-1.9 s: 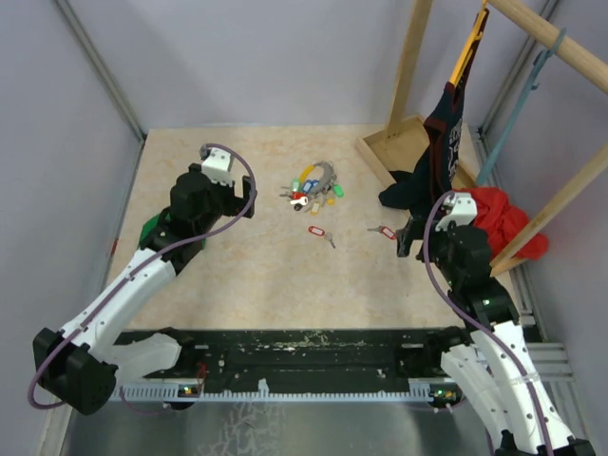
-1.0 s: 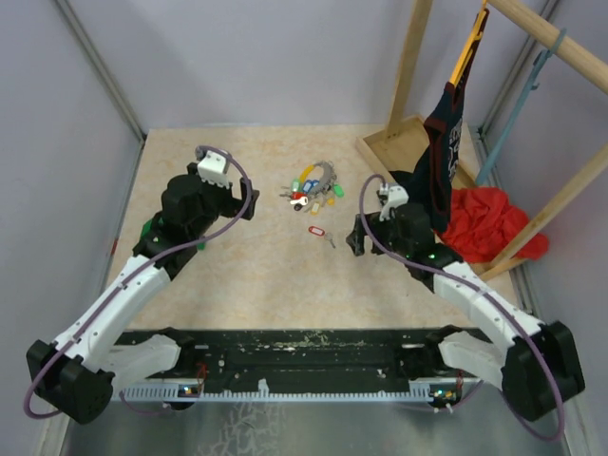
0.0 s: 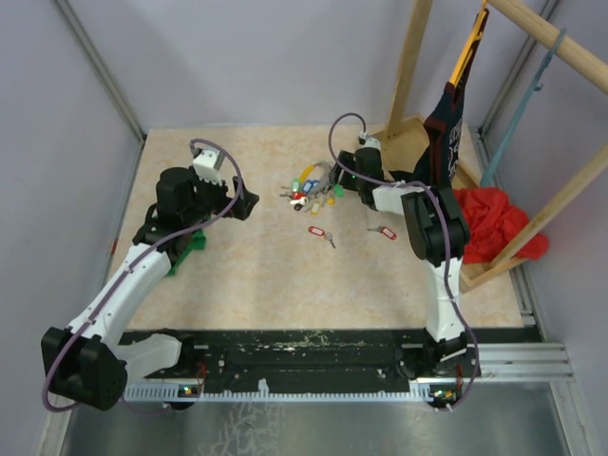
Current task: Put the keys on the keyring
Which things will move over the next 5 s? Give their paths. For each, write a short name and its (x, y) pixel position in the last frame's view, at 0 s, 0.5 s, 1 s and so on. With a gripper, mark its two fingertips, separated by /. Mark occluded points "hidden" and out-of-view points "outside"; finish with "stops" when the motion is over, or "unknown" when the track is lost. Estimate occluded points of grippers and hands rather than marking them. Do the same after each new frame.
large keyring with colorful tagged keys: (313, 186) (307, 189) (299, 194) (291, 201) (291, 206) (290, 211) (290, 216) (289, 221) (289, 225) (288, 230) (288, 235)
robot's left gripper: (230, 188)/(257, 196) (233, 192)/(259, 199) (232, 194)/(258, 197) (256, 206)/(273, 202) (279, 206)/(280, 206) (274, 199)/(274, 199) (276, 221)/(276, 221) (278, 222)/(278, 222) (281, 225)/(281, 225) stops
robot's right gripper: (329, 176)/(347, 180) (320, 176)/(326, 178) (309, 186)/(310, 186) (303, 187)/(303, 186) (301, 196)/(302, 196) (310, 199)/(320, 194) (318, 213)/(338, 195) (321, 238)/(336, 216) (308, 244)/(322, 220) (306, 238)/(314, 224) (304, 229)/(307, 223)

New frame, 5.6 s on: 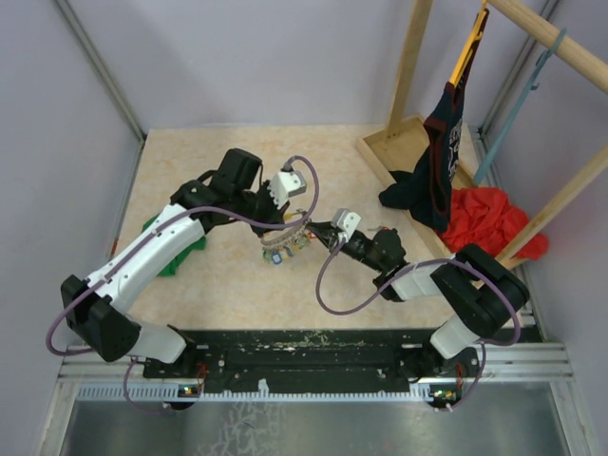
large keyring with colorful tagged keys: (287, 241) (287, 244) (287, 248) (288, 251) (288, 254) (288, 257) (288, 260) (288, 263) (289, 266) stops
robot's left gripper: (285, 227)/(285, 227) (286, 226)/(286, 226) (286, 226)/(286, 226) (286, 226)/(286, 226) (286, 227)/(286, 227) (287, 227)/(287, 227) (285, 231)/(285, 231) (279, 248)/(286, 253) (280, 238)/(292, 242) (273, 249)/(285, 255) (286, 245)/(294, 259)
robot's right gripper: (306, 224)/(307, 223) (310, 234)/(313, 230) (309, 237)/(310, 234) (307, 231)/(309, 227) (306, 224)/(308, 221) (307, 225)/(308, 223) (308, 230)/(308, 229) (307, 248)/(307, 247) (303, 246)/(303, 245) (308, 250)/(309, 249) (304, 248)/(304, 247)

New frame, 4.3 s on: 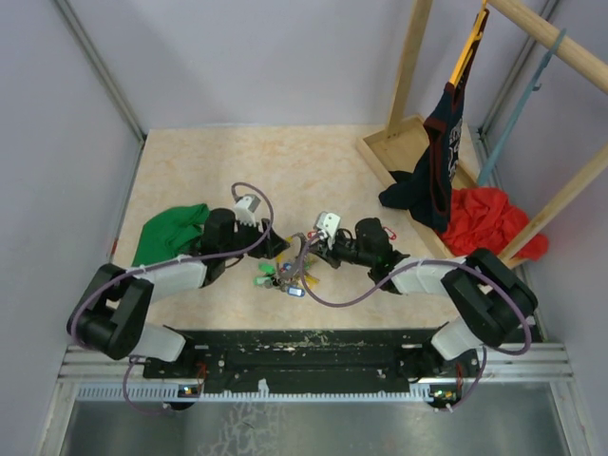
robot's left gripper: (275, 241)/(289, 244) (282, 244)/(292, 256) (288, 247)/(294, 262) (292, 259)/(295, 268) (296, 256)/(297, 262) (297, 257)/(297, 259) (298, 256)/(298, 256) (301, 250)/(301, 250) (303, 252)/(303, 252) stops
robot's right gripper: (307, 248)/(308, 247) (306, 252)/(306, 251) (304, 252)/(304, 251) (300, 254)/(301, 254) (299, 255)/(299, 254) (298, 256)/(298, 255) (298, 256)/(298, 255) (302, 254)/(303, 247) (309, 251)/(309, 245) (306, 255)/(307, 250) (304, 256)/(304, 252)

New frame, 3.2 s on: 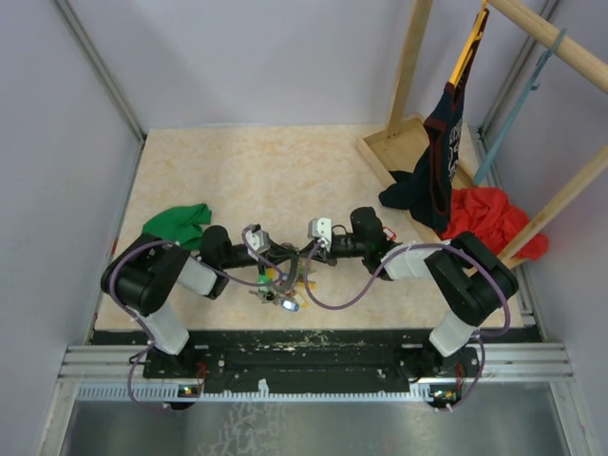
robot's right gripper: (298, 255)/(298, 253) (309, 252)/(310, 246) (307, 253)/(308, 247) (305, 253)/(305, 249) (305, 255)/(305, 254) (301, 251)/(302, 250) (299, 250)/(299, 249) (298, 250)/(298, 249) (298, 250)/(298, 249) (311, 250)/(313, 244) (306, 253)/(308, 244)

